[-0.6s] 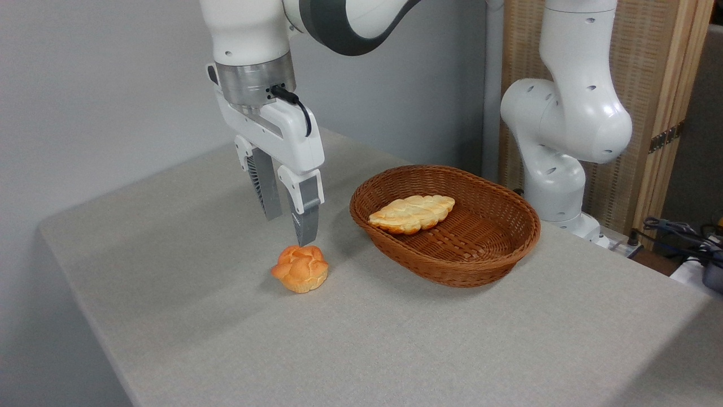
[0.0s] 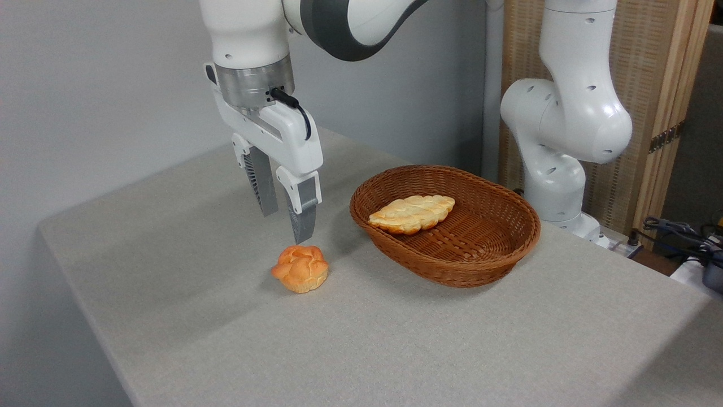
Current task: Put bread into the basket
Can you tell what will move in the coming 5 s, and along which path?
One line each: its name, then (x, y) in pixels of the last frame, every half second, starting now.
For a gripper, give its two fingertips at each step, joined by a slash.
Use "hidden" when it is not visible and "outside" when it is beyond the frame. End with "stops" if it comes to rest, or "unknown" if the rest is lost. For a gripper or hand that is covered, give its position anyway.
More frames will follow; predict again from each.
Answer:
round orange bread roll: (300, 269) (300, 269) (300, 269) (300, 269) (300, 269) (300, 269) (299, 269) (298, 267) (295, 260) (311, 227) (357, 190)
robot gripper: (303, 241)/(270, 215) (304, 241)/(271, 215) (305, 242)/(272, 216) (307, 251)/(277, 226) (310, 267)/(284, 243) (312, 279)/(289, 257) (310, 278)/(289, 258) (308, 276)/(290, 259) (304, 265)/(288, 251) (320, 232)/(304, 219) (367, 194)/(350, 183)

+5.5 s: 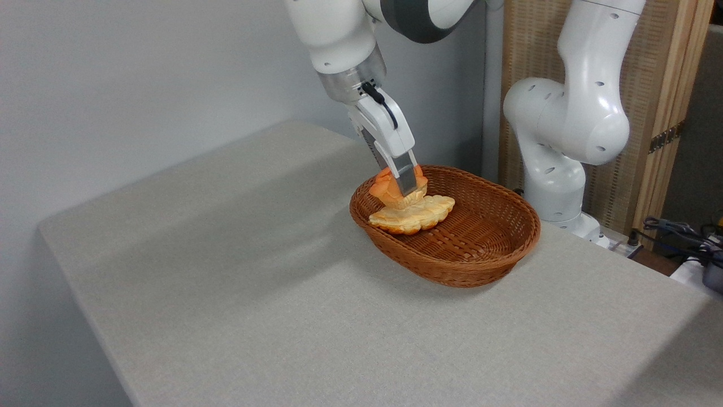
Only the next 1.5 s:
round orange bread roll: (399, 185) (405, 194) (410, 202) (410, 202)
robot gripper: (409, 192)/(392, 180) (410, 199)/(395, 184) (394, 199)/(379, 178) (374, 193)/(354, 166)

